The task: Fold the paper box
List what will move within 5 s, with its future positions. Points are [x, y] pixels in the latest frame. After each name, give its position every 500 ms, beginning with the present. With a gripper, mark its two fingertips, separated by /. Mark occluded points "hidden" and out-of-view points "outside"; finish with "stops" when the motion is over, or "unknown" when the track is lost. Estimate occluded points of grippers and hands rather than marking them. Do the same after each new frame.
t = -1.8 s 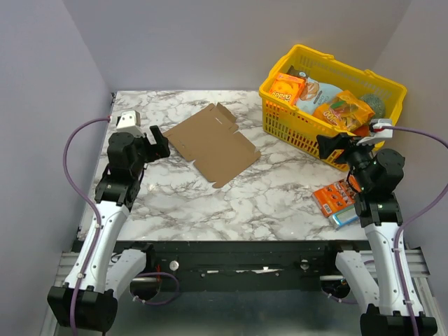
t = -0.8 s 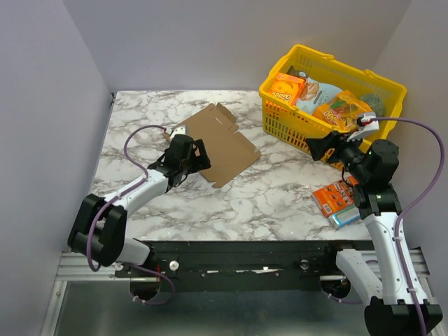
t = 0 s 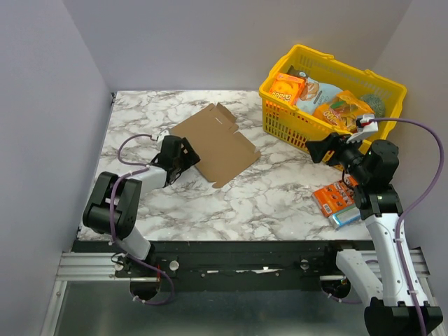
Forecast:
brown cardboard box blank: [213, 144] [213, 144] [220, 153] [224, 157] [229, 174] [231, 181] [229, 181] [228, 181] [229, 182] [239, 178] [238, 180]
robot's left gripper: [182, 165]/[197, 156] [175, 155]/[185, 147] [186, 146]/[186, 146] [198, 135]/[198, 135] [204, 154]/[204, 154] [203, 154]/[203, 154] [201, 154]/[201, 154] [201, 154]/[201, 154] [201, 154]/[201, 154] [179, 150]/[195, 153] [209, 190]/[215, 190]
robot's right gripper: [308, 141]/[326, 140] [307, 141]/[325, 138] [282, 142]/[299, 134] [250, 135]/[259, 117] [247, 138]/[252, 121] [248, 148]/[249, 139] [249, 148]/[250, 143] [250, 147]/[251, 143] [250, 144]/[250, 144] [259, 143]/[259, 143] [254, 146]/[254, 146]

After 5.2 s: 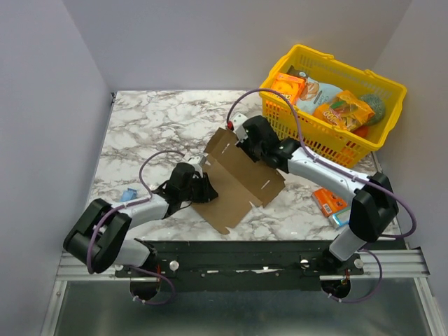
brown cardboard box blank: [237, 181] [231, 188] [230, 188] [230, 189] [230, 189] [230, 189] [228, 189] [226, 189] [225, 188] [224, 190] [222, 197]
robot's left gripper: [216, 194]/[218, 194] [222, 194]/[223, 195] [217, 190]/[227, 191] [180, 159]/[194, 155] [195, 138]/[206, 133] [212, 145]/[220, 140] [220, 142]/[221, 141] [220, 144]/[220, 144] [220, 145]/[220, 145] [219, 146]/[220, 146] [203, 140]/[215, 138]
robot's right gripper: [250, 148]/[250, 148] [234, 159]/[234, 159] [232, 160]/[232, 160] [232, 160]/[232, 160] [232, 159]/[232, 159] [233, 158]/[233, 158] [233, 158]/[233, 158] [225, 171]/[237, 159] [232, 170]/[246, 161] [232, 174]/[239, 170] [237, 175]/[242, 171]

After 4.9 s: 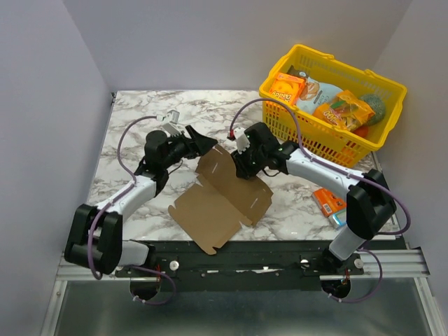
brown cardboard box blank: [221, 198] [231, 192] [236, 189] [235, 189] [235, 189] [235, 189] [235, 188] stops
robot's left gripper: [206, 142]/[216, 140] [197, 151]/[209, 148] [198, 149]/[210, 145] [209, 141]/[221, 139] [210, 137]/[223, 136] [207, 134]/[221, 133] [216, 144]/[228, 143] [219, 147]/[228, 146] [224, 145]/[229, 144] [227, 146]/[229, 145] [229, 146]/[230, 145]
robot's right gripper: [236, 176]/[241, 172] [246, 171]/[246, 171] [244, 159]/[244, 159] [243, 159]/[243, 159] [243, 159]/[243, 159] [243, 159]/[243, 159] [243, 158]/[243, 158] [242, 158]/[242, 158] [243, 158]/[243, 158] [239, 172]/[245, 162] [236, 170]/[249, 160]

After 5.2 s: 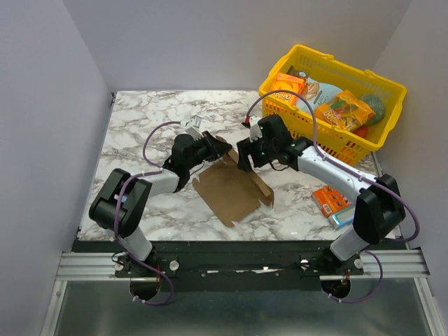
robot's left gripper: [229, 145]/[231, 145] [230, 145]/[231, 145] [227, 147]/[233, 147] [208, 148]/[219, 148] [206, 168]/[214, 167] [213, 160]/[220, 160] [221, 162]/[227, 162] [221, 164]/[229, 165] [193, 157]/[205, 157] [194, 140]/[204, 138] [206, 149]/[215, 150]

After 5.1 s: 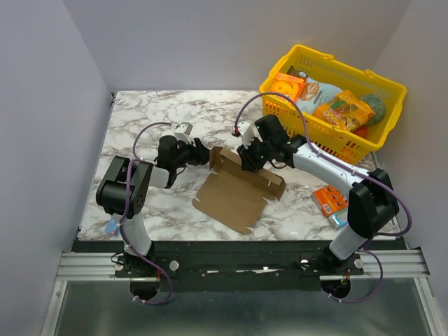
robot's left gripper: [206, 151]/[215, 152] [209, 155]/[218, 157] [212, 155]/[220, 157] [215, 153]/[223, 155] [202, 156]/[215, 158] [197, 170]/[210, 171] [204, 153]/[215, 154] [214, 154]/[214, 154] [216, 155]/[216, 155] [223, 161]/[223, 161] [226, 163]/[226, 163]

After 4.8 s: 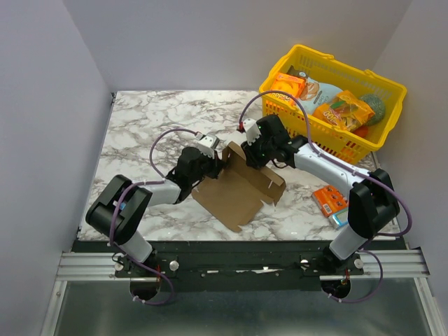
brown cardboard box blank: [238, 188] [239, 190] [236, 196] [234, 199] stops
robot's left gripper: [226, 163]/[226, 163] [222, 170]/[222, 170] [219, 179]/[231, 184] [192, 172]/[209, 177] [185, 165]/[201, 165] [199, 166]/[213, 170] [198, 171]/[212, 174] [201, 175]/[215, 179] [208, 172]/[221, 177] [215, 172]/[220, 174] [216, 170]/[219, 172]
robot's right gripper: [247, 164]/[251, 160] [241, 168]/[245, 163] [235, 176]/[237, 170] stops

